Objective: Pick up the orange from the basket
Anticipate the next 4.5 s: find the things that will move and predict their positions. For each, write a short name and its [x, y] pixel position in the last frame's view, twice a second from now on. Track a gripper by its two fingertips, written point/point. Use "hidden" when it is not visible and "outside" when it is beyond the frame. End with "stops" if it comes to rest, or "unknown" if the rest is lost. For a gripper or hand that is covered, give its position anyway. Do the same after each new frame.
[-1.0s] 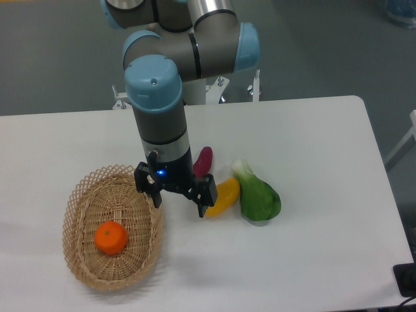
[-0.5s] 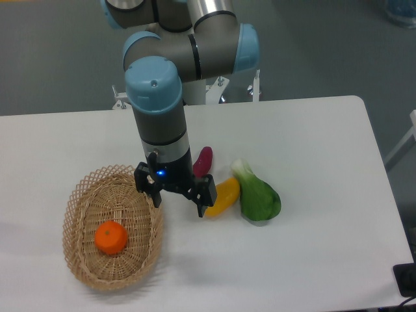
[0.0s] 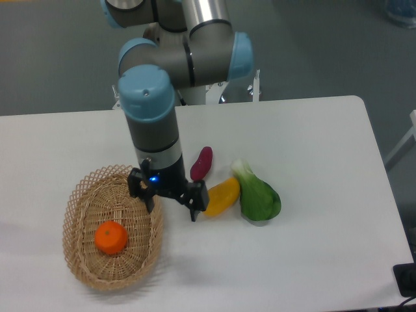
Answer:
orange: [111, 237] [111, 237] [111, 237] [111, 237] [111, 238] [110, 239] [110, 239] [109, 239] [136, 234] [159, 229]
gripper: [195, 217]/[155, 209] [144, 232]/[106, 225] [125, 233]/[89, 223] [122, 238]/[87, 228] [123, 241]/[89, 231] [126, 242]/[94, 233] [125, 242]/[99, 234] [119, 241]/[93, 234] [151, 234]/[121, 228] [195, 226]/[166, 218]

